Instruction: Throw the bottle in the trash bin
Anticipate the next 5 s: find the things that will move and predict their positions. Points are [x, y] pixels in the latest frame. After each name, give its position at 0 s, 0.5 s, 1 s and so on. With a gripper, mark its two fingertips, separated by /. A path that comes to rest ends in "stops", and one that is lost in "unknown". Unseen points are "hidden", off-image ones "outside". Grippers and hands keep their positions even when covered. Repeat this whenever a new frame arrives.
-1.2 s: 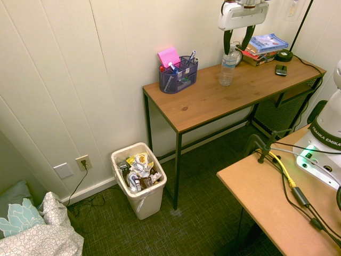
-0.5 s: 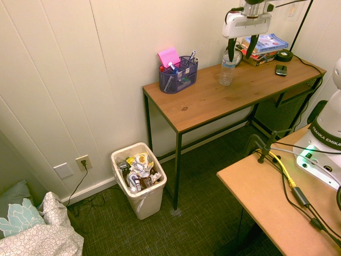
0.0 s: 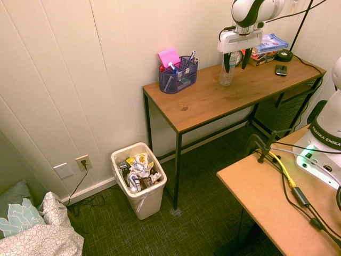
clear plastic water bottle: [228, 66] [228, 66] [228, 66] [228, 65] [228, 64] [228, 56] [209, 47] [182, 48] [158, 70] [145, 97] [145, 103]
robot gripper: [228, 73]/[243, 69] [225, 70]/[241, 66] [223, 66]/[238, 63] [223, 64]/[237, 61] [225, 63]/[237, 59] [226, 54]/[237, 51] [207, 45]/[218, 41] [179, 46]/[191, 41] [155, 68]/[166, 63] [142, 94]/[153, 88] [141, 100]/[153, 94]

